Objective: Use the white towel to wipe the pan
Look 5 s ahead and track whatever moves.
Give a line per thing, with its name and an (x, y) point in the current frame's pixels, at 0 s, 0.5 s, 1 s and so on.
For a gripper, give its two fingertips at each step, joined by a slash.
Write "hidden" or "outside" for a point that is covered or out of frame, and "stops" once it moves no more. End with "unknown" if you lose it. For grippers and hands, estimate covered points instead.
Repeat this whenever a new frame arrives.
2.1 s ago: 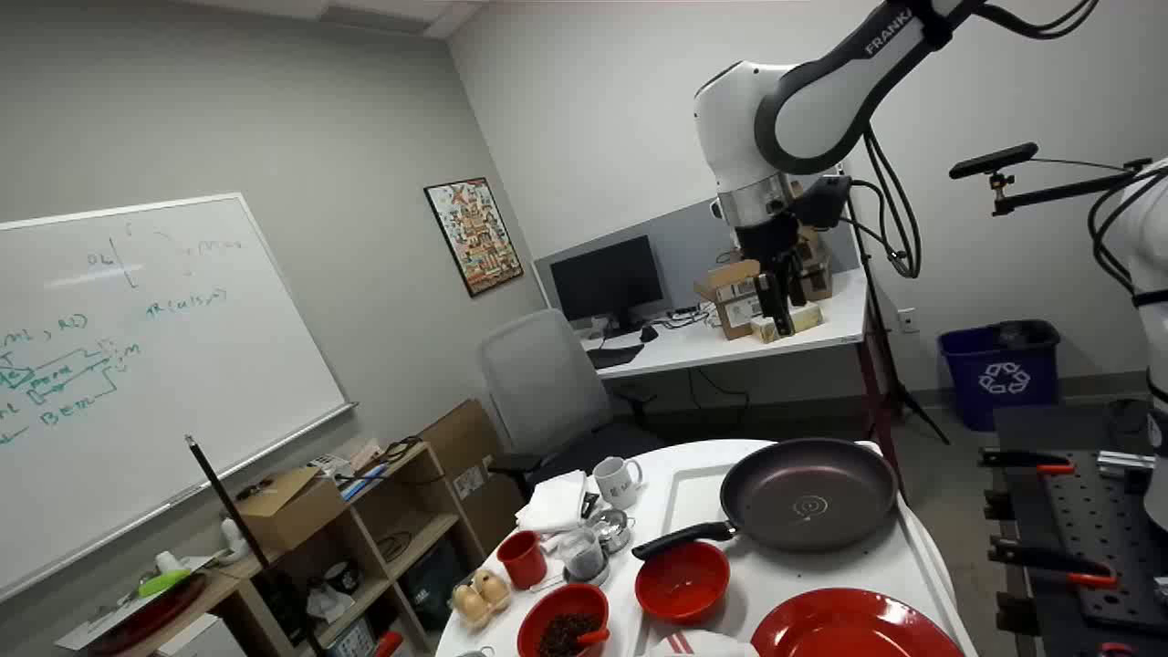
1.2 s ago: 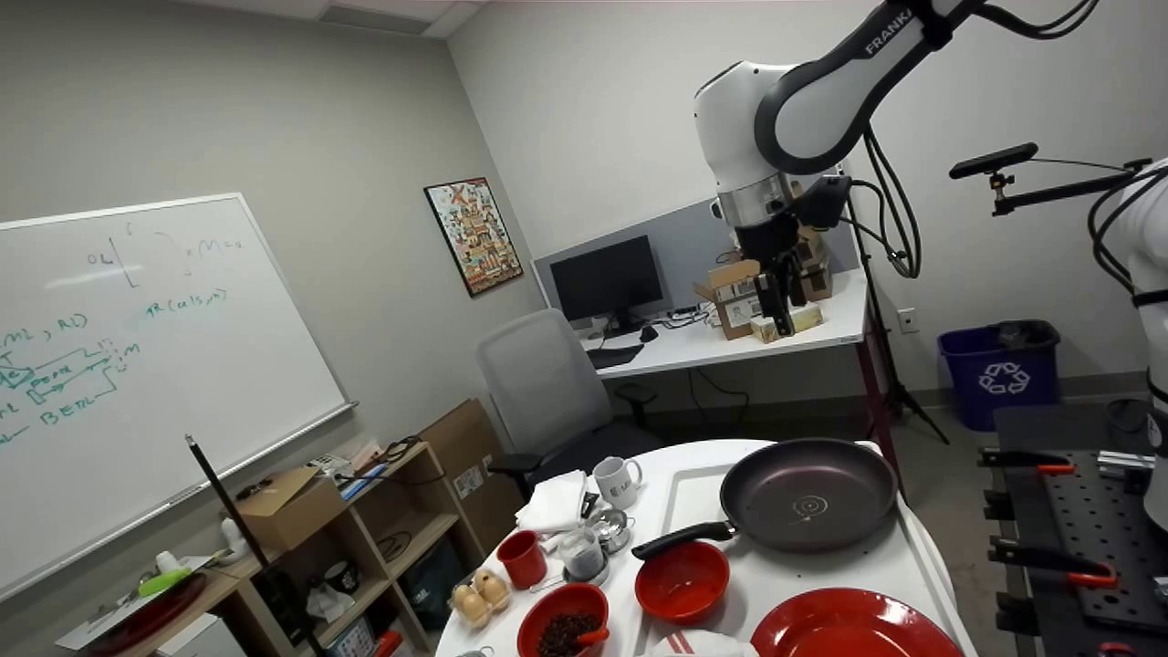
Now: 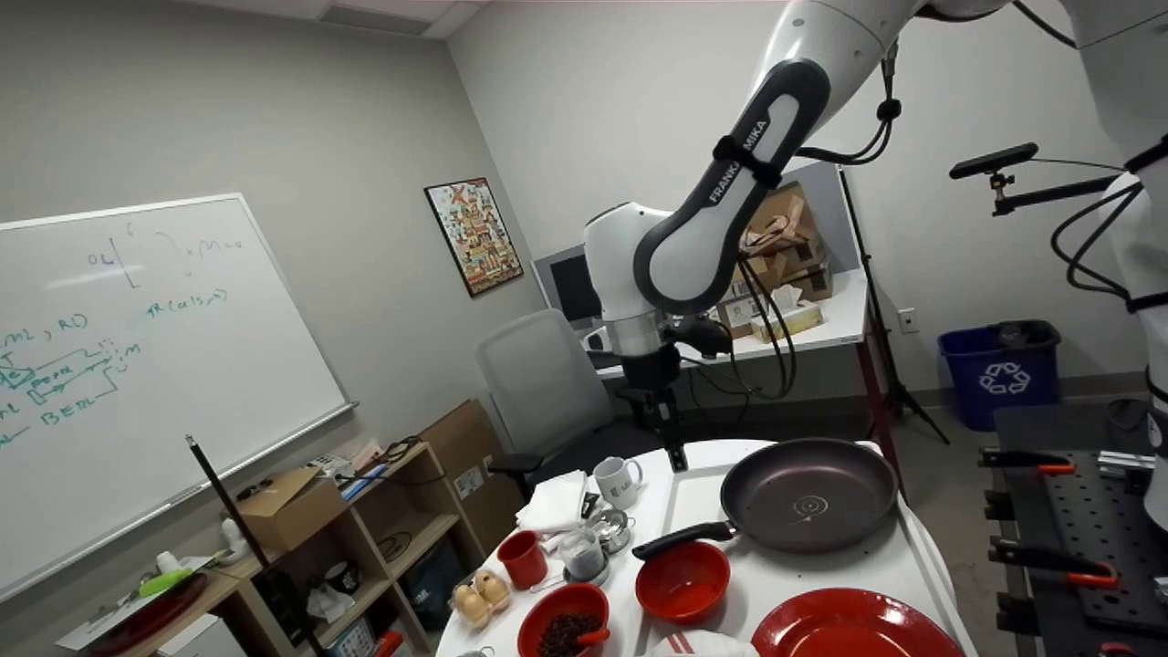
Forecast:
gripper: (671, 438)/(679, 467) (666, 483)/(685, 511) (666, 480)/(685, 509) (665, 520)/(689, 545) (667, 590)/(697, 616) (665, 618)/(698, 655) (664, 642)/outside (664, 631)/outside (672, 636)/outside (674, 653)/outside outside

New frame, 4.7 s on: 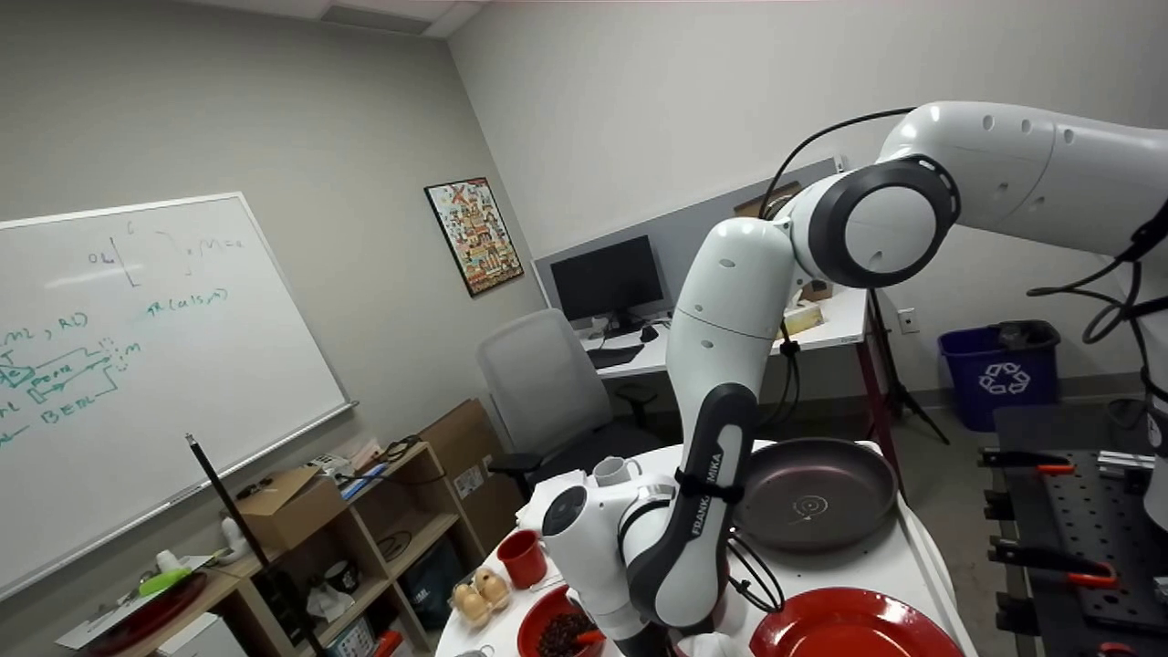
white towel with red stripes: (701, 650) (697, 650) (695, 653) (653, 622) (660, 557) (706, 507) (738, 493) (761, 490) (770, 485) (766, 476) (762, 468)
gripper: outside outside outside (614, 632)/(617, 640) (640, 546)/(640, 552) (693, 492)/(691, 496) (748, 476)/(744, 478) (765, 484)/(761, 486) (765, 480)/(760, 482) (763, 477)/(759, 479) (755, 456)/(751, 458)

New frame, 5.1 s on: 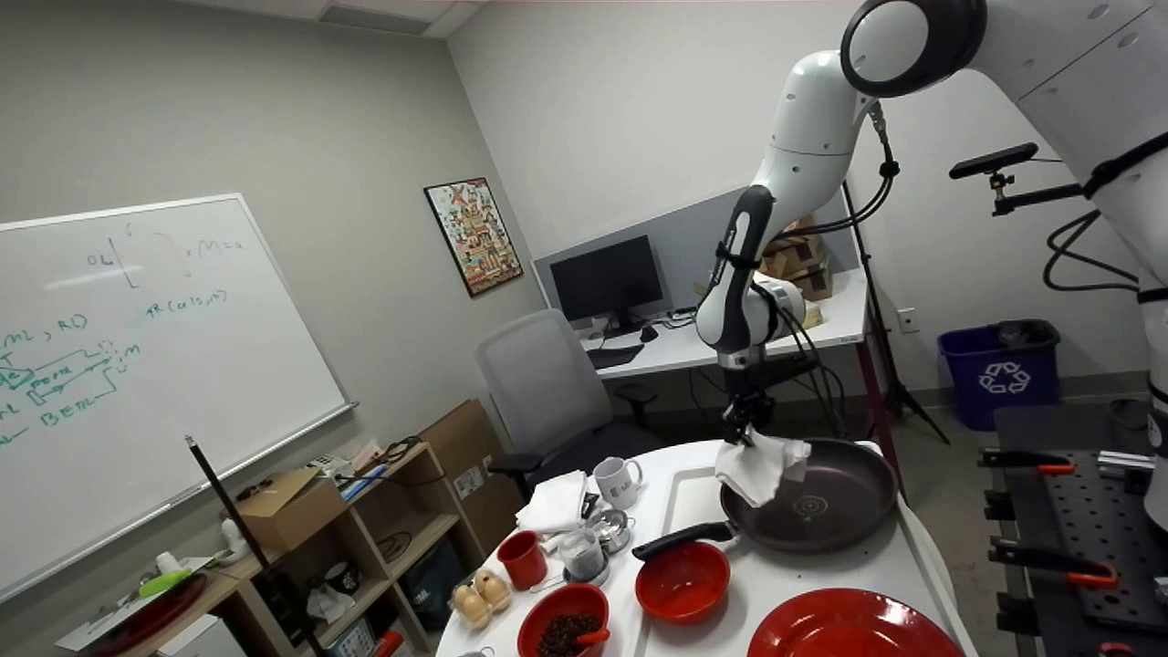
white towel with red stripes: (761, 465) (775, 459) (781, 463) (785, 469) (792, 475) (814, 494) (793, 488) (775, 483) (761, 492) (776, 506) (798, 507)
gripper: (756, 451)/(752, 453) (772, 441)/(768, 444) (779, 444)/(774, 448) (781, 449)/(777, 452) (786, 454)/(783, 458) (813, 475)/(810, 478) (790, 469)/(787, 473) (766, 464)/(763, 467) (749, 482)/(746, 485) (758, 506)/(755, 509) (787, 509)/(784, 512)

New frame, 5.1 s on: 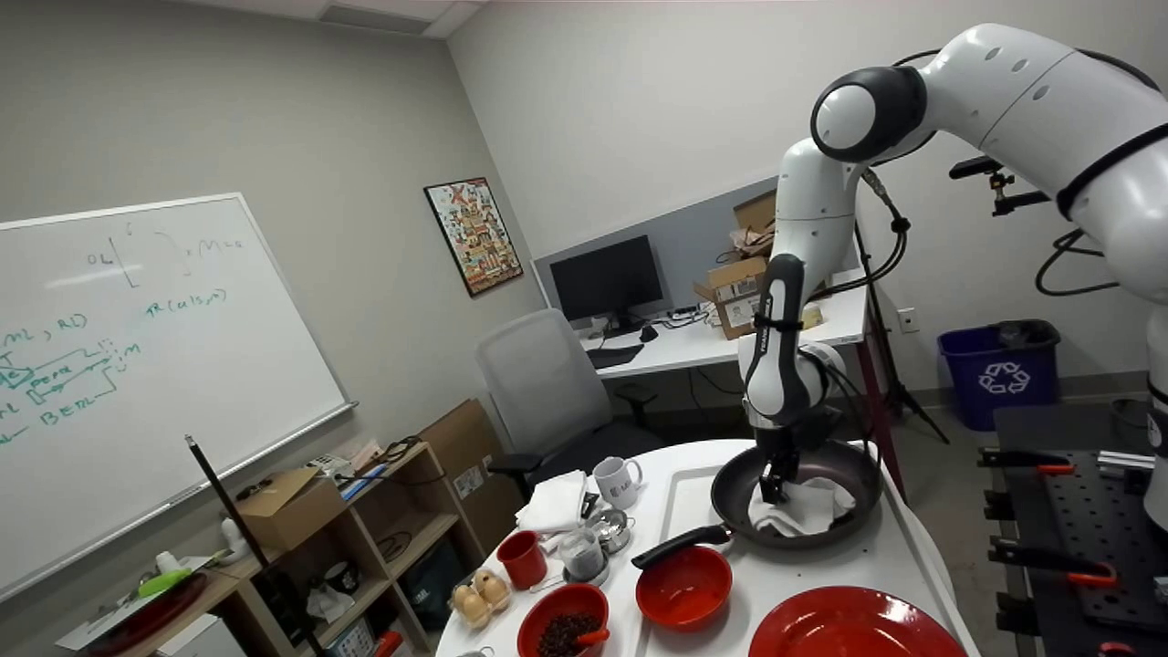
white towel with red stripes: (801, 507) (774, 483) (763, 482) (758, 497) (744, 493) (755, 478) (791, 476) (793, 491) (789, 501) (784, 504) (775, 509)
gripper: (787, 505)/(785, 508) (764, 466)/(761, 468) (756, 463)/(752, 466) (749, 488)/(746, 491) (729, 485)/(726, 487) (740, 459)/(736, 460) (782, 461)/(778, 462) (789, 478)/(785, 480) (783, 492)/(779, 495) (775, 498)/(772, 501) (763, 512)/(760, 515)

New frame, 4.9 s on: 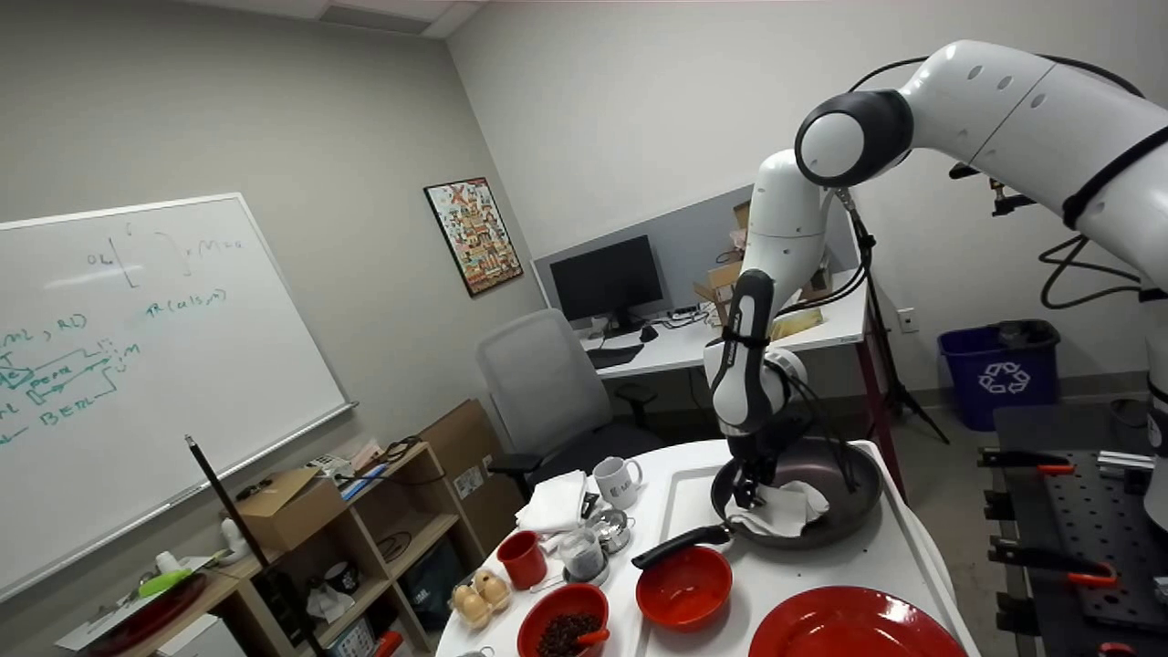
white towel with red stripes: (777, 509) (768, 510) (755, 508) (738, 496) (730, 474) (721, 452) (731, 439) (764, 438) (806, 461) (810, 485) (812, 503)
gripper: (766, 508)/(763, 511) (754, 517)/(751, 519) (739, 509)/(736, 512) (719, 494)/(716, 496) (707, 474)/(705, 475) (697, 442)/(696, 442) (722, 431)/(719, 432) (755, 427)/(752, 429) (798, 447)/(795, 449) (806, 486)/(804, 490) (802, 503)/(800, 507)

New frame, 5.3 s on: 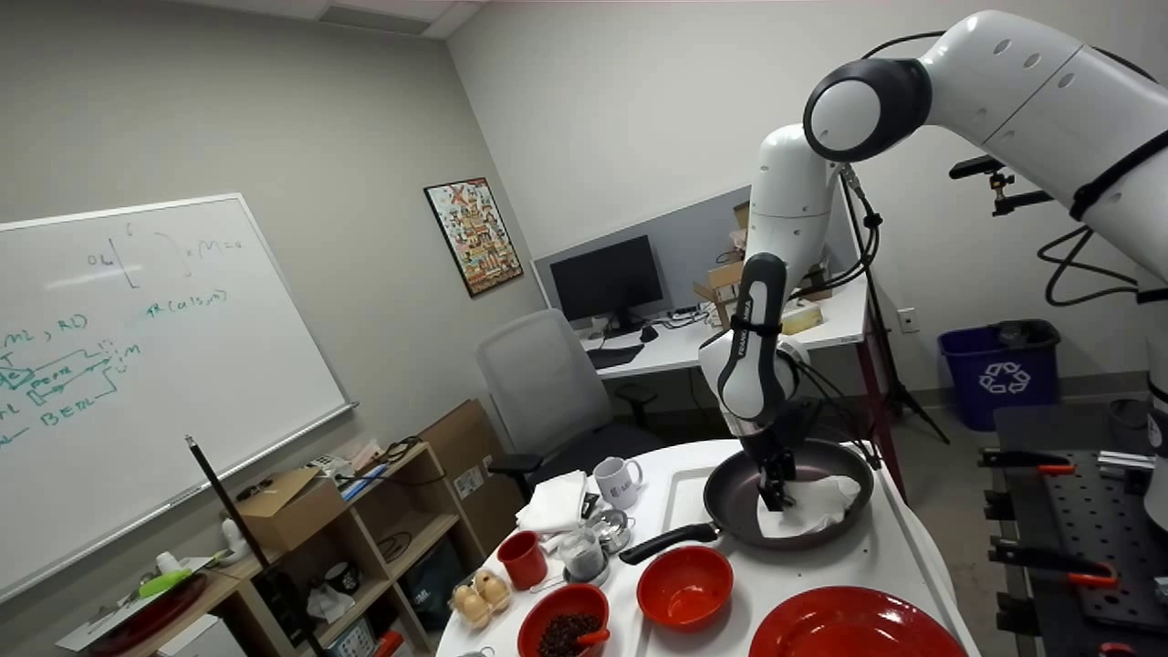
white towel with red stripes: (807, 505) (795, 505) (789, 505) (789, 507) (790, 509) (790, 511) (781, 512) (769, 514) (756, 515) (746, 514) (739, 513)
gripper: (795, 507)/(793, 511) (785, 507)/(783, 510) (780, 509)/(778, 512) (780, 511)/(777, 514) (785, 519)/(783, 522) (781, 523)/(779, 526) (771, 525)/(769, 528) (759, 526)/(757, 529) (741, 526)/(740, 528) (730, 525)/(728, 527) (723, 522)/(722, 524)

